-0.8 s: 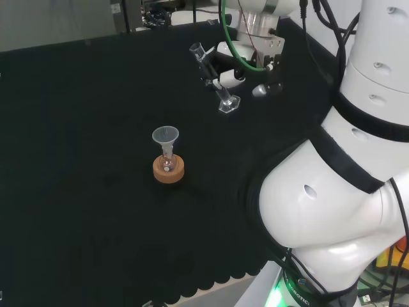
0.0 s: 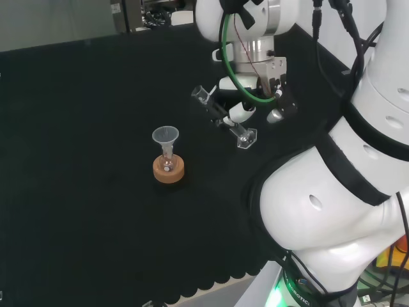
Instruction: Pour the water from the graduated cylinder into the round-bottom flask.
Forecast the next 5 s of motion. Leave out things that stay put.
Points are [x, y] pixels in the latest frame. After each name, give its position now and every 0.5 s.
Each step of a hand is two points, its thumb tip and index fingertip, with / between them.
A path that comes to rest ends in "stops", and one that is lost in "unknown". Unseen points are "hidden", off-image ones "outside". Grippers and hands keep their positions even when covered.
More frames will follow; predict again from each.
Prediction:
clear graduated cylinder: [224, 116] [219, 126] [219, 129] [216, 130] [213, 131] [215, 130] [217, 129] [217, 127] [217, 126] stops
robot hand: [227, 121]/[217, 122] [222, 129]/[212, 131] [221, 132]/[212, 134] [219, 133]/[210, 137] [216, 134]/[208, 139] [216, 133]/[209, 138] [218, 131]/[211, 138] [217, 130]/[211, 136] [216, 128]/[211, 135] [216, 127]/[210, 134] [214, 126]/[209, 133]

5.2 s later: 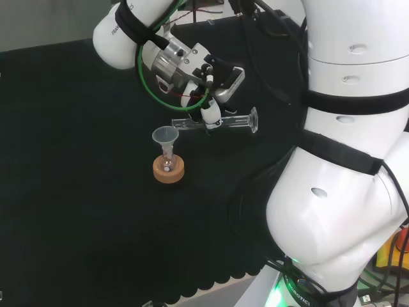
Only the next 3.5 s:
clear graduated cylinder: [215, 122] [215, 122] [215, 120] [216, 119] [215, 118] [214, 118] [210, 118] [209, 116]
robot hand: [213, 125]/[208, 132] [213, 125]/[208, 132] [213, 124]/[208, 131] [213, 123]/[209, 130] [213, 123]/[208, 130] [212, 122]/[207, 129] [208, 122]/[204, 129] [208, 119]/[202, 126]

